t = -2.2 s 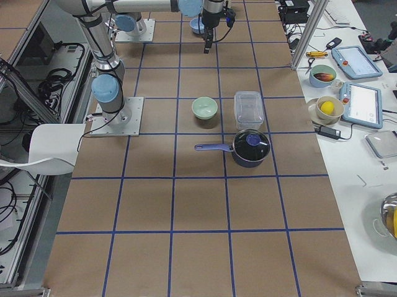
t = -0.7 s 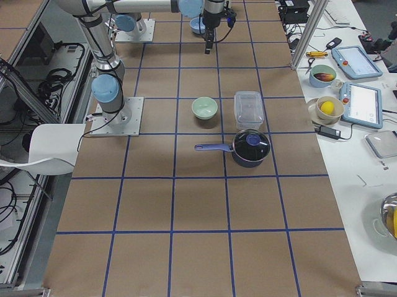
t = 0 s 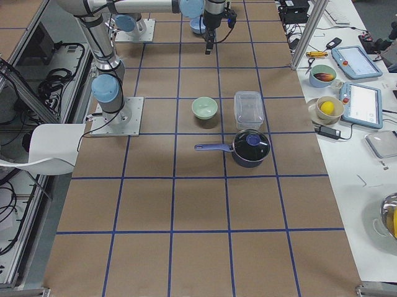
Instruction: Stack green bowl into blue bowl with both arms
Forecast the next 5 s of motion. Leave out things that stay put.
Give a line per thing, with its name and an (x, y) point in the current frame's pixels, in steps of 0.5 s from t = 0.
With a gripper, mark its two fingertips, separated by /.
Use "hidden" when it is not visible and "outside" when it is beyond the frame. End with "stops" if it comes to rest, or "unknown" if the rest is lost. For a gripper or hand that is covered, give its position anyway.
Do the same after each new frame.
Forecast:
blue bowl: (200, 26) (200, 26) (200, 26) (200, 26) (200, 26) (200, 26) (200, 26) (202, 26) (209, 34) (217, 43) (218, 51)
left gripper: outside outside (198, 19)/(198, 15) (199, 19)/(199, 16) (199, 20)/(199, 17) (199, 21)/(199, 19) (200, 21)/(200, 19) (202, 21)/(202, 19) (209, 29)/(209, 27) (216, 38)/(216, 36) (218, 40)/(218, 37)

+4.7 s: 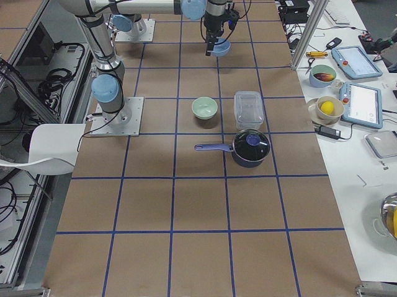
green bowl: (204, 108) (204, 108) (204, 108) (204, 108) (204, 108) (204, 108) (204, 108) (204, 109) (205, 110) (212, 98) (218, 81)
blue bowl: (220, 47) (217, 53) (215, 59) (214, 62) (214, 62) hidden hidden hidden hidden (214, 62) (214, 62)
left gripper: (219, 41)/(219, 40) (217, 38)/(217, 36) (216, 35)/(216, 32) outside outside outside outside outside outside outside outside
right gripper: (208, 56)/(212, 51) (208, 56)/(212, 51) (208, 57)/(213, 52) (210, 60)/(214, 55) (210, 70)/(214, 64) (208, 85)/(212, 79) (207, 100)/(210, 94) (205, 105)/(208, 100) (204, 104)/(206, 102) (212, 91)/(213, 89) (218, 74)/(219, 73)

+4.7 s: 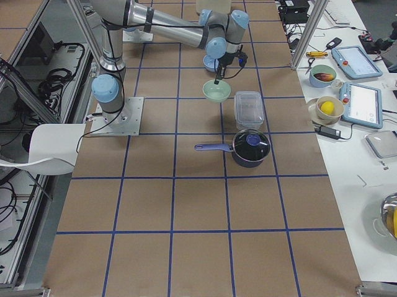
green bowl: (216, 91) (219, 74) (222, 58) (219, 54) (214, 54) (214, 56) (214, 58) stops
right gripper: (216, 84)/(217, 82) (219, 68)/(220, 66) (223, 52)/(224, 50) (220, 48)/(221, 46) (215, 48)/(216, 46) (217, 49)/(219, 46) (220, 49)/(223, 45) (222, 50)/(226, 45) (218, 51)/(222, 46) (214, 52)/(217, 47) (210, 53)/(213, 48)

